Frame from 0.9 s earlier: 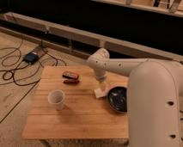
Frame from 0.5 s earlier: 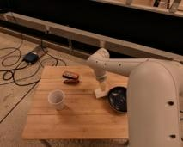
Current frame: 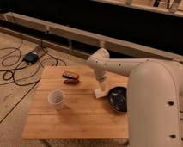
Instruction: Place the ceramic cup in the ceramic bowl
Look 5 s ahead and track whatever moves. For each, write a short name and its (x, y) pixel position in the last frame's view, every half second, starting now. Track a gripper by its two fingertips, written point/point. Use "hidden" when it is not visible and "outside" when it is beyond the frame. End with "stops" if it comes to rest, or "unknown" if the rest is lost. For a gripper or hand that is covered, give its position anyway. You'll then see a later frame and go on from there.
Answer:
robot's right gripper: (102, 93)/(99, 80) (102, 93)/(99, 80) (102, 93)/(99, 80) (102, 93)/(99, 80) (98, 92)/(93, 79) (93, 97)/(86, 83) (86, 103)/(76, 89) (78, 106)/(65, 93) (72, 106)/(58, 96) (69, 108)/(55, 98) (68, 107)/(54, 99)

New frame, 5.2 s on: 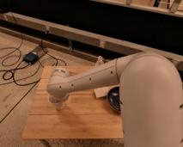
translucent white cup: (57, 100) (61, 96) (72, 81) (87, 83) (103, 86) (118, 88) (122, 93) (124, 94) stops
robot's right gripper: (67, 106)/(57, 100) (64, 100)/(63, 99) (76, 87)/(75, 87) (100, 82)/(99, 80) (114, 85)/(113, 84) (118, 94)/(118, 93) (120, 101)/(120, 97) (122, 107)/(121, 92) (121, 109)/(120, 90) (122, 104)/(120, 84) (121, 101)/(118, 80)

